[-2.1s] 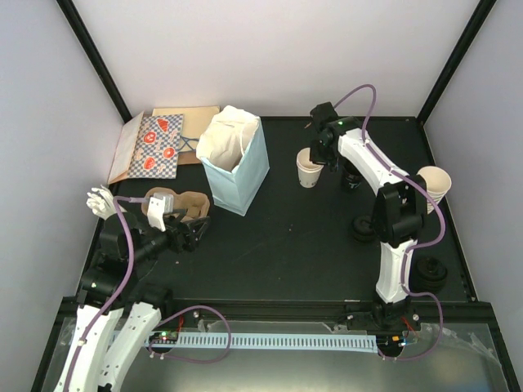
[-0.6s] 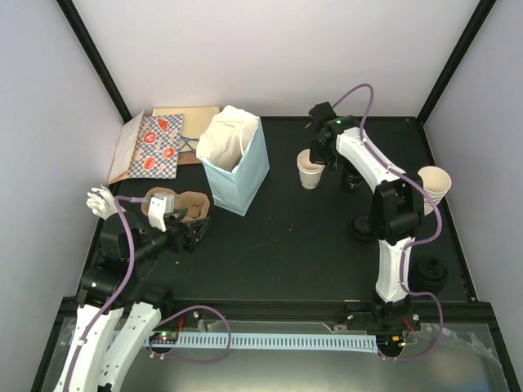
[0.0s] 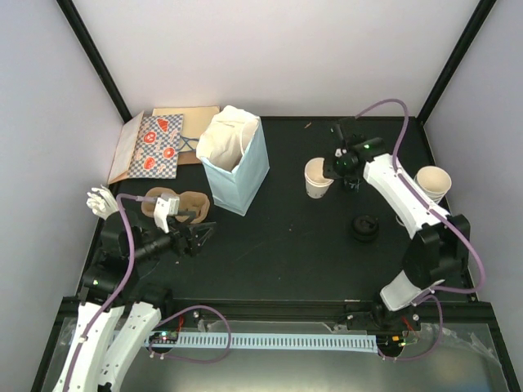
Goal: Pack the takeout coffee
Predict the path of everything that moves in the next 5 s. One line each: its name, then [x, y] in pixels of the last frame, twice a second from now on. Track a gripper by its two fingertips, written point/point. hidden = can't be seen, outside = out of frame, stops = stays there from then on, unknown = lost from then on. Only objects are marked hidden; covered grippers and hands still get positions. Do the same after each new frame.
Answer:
white paper cup: [319, 176] [316, 179] [311, 180] [309, 183] [303, 189] [303, 189] [303, 189] [303, 188] [304, 187] [306, 181] [308, 177]
white paper cup: [318, 180] [315, 182] [309, 185] [305, 193] stops
robot's left gripper: [195, 213]/[216, 224] [204, 219]/[221, 227] [205, 219]/[222, 228] [206, 217]/[223, 227] [225, 223]/[241, 232] [223, 220]/[240, 229] [221, 220]/[240, 230] [220, 221]/[239, 231] stops
robot's right gripper: [334, 171]/[334, 171] [329, 174]/[329, 174] [326, 172]/[326, 172] [326, 177]/[326, 177] [330, 170]/[331, 169] [321, 180]/[328, 180] [315, 177]/[323, 176] [313, 179]/[319, 178] [316, 175]/[316, 175] [320, 170]/[320, 170] [325, 166]/[325, 166]

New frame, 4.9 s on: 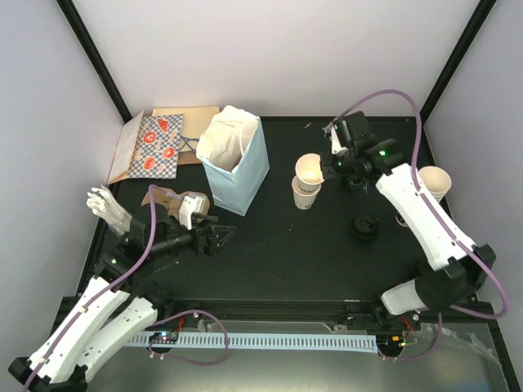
white paper cup: [310, 173] [296, 205] [281, 240] stops
robot's left gripper: [217, 219]/[237, 230] [211, 216]/[232, 227] [208, 216]/[230, 227] [207, 216]/[230, 226] [205, 219]/[229, 227] [192, 219]/[219, 223] [193, 214]/[220, 224] [199, 212]/[226, 224] stops
robot's right gripper: [326, 164]/[326, 164] [307, 212]/[307, 212] [294, 228]/[294, 228] [287, 227]/[289, 226] [289, 224]/[316, 213] [318, 223]/[350, 219] [345, 216]/[377, 223] [352, 221]/[382, 228] [352, 216]/[379, 223] stops

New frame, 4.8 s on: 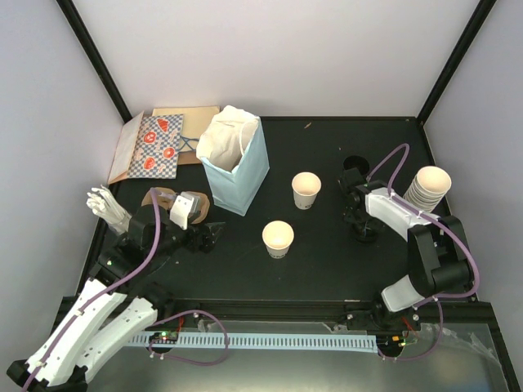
black cup lid: [364, 227] [364, 227] [364, 227] [364, 227] [364, 227] [364, 227] [362, 226] [359, 224] [353, 221] [334, 223] [328, 223]
robot's left gripper: [199, 213]/[225, 225] [199, 213]/[225, 225] [199, 213]/[225, 226] [200, 214]/[226, 226] [200, 214]/[226, 226] [201, 214]/[227, 227] [202, 215]/[228, 227] [204, 215]/[229, 228] [253, 232]/[271, 245] [291, 226]/[310, 238] [251, 214]/[275, 226]
robot's right gripper: [355, 219]/[379, 226] [355, 220]/[378, 226] [358, 215]/[381, 222] [359, 209]/[382, 216] [355, 216]/[379, 223] [353, 213]/[377, 219] [347, 210]/[371, 213] [345, 211]/[367, 216] [342, 208]/[365, 214] [351, 208]/[373, 216] [331, 215]/[353, 217]

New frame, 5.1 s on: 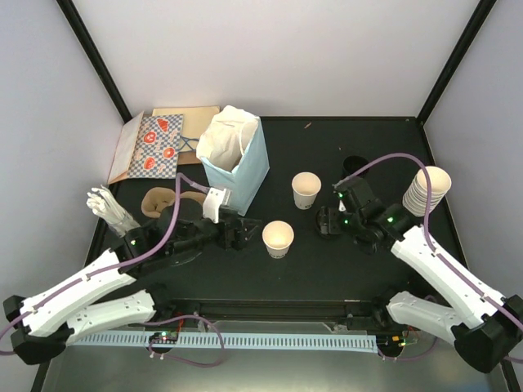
black cup lid: [328, 223] [294, 230] [284, 233] [280, 233] [278, 234] [277, 234] [276, 234] [275, 233] stops
robot's left gripper: [236, 213]/[261, 223] [223, 223]/[247, 226] [227, 230]/[249, 230] [230, 232]/[251, 232] [239, 235]/[254, 234] [242, 235]/[256, 234] [243, 236]/[256, 234] [245, 238]/[256, 236] [246, 239]/[255, 237] [248, 236]/[255, 234] [250, 230]/[258, 229]
robot's right gripper: [319, 218]/[341, 217] [286, 231]/[306, 222] [275, 234]/[294, 223] [272, 232]/[291, 221] [269, 237]/[288, 224] [268, 237]/[287, 225] [267, 237]/[286, 224] [266, 237]/[284, 224] stops

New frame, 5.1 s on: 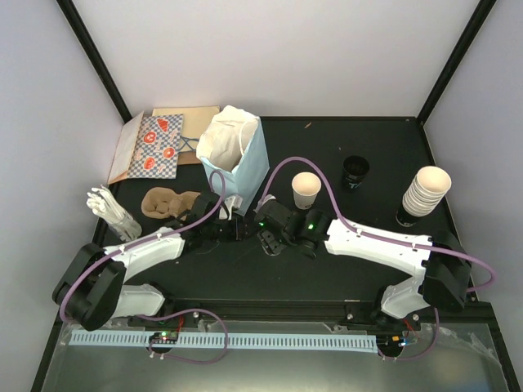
white paper cup: [273, 236] [273, 236] [273, 236] [273, 236] [271, 240] [268, 247] stops
black cup lid: [272, 231] [272, 231] [271, 231] [270, 231] [270, 235] [268, 242] stops
robot's left gripper: [250, 230]/[258, 229] [251, 229]/[258, 228] [251, 231]/[258, 230] [251, 230]/[258, 229] [244, 224]/[251, 223] [238, 227]/[246, 227] [240, 239]/[248, 237] [243, 241]/[251, 240] [242, 244]/[250, 243] [242, 252]/[249, 251] [245, 250]/[251, 248]
robot's right gripper: [263, 236]/[281, 223] [264, 235]/[282, 221] [263, 235]/[281, 222] [262, 235]/[280, 222] [261, 239]/[278, 226] [259, 251]/[274, 234] stops

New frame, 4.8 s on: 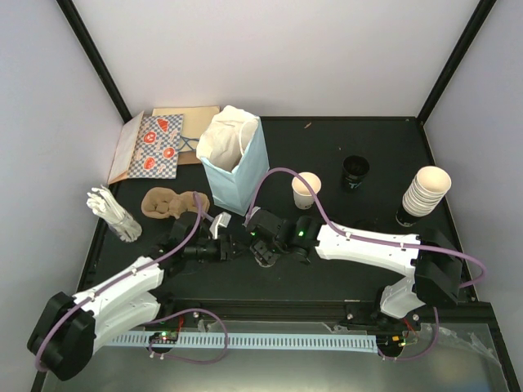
robot's left gripper: [245, 250]/[251, 248] [246, 251]/[253, 249] [245, 249]/[251, 247] [245, 243]/[252, 241] [248, 241]/[256, 239] [246, 239]/[256, 237] [241, 234]/[254, 232] [235, 229]/[259, 237] [244, 230]/[272, 245] [248, 229]/[275, 247] [250, 233]/[277, 251]
robot's right gripper: [256, 250]/[271, 235] [256, 250]/[272, 235] [256, 250]/[272, 234] [256, 250]/[271, 234] [255, 250]/[272, 233] [257, 248]/[279, 229] [257, 242]/[283, 221] [270, 230]/[299, 215] [288, 236]/[312, 232] [284, 237]/[309, 232] [283, 237]/[308, 232]

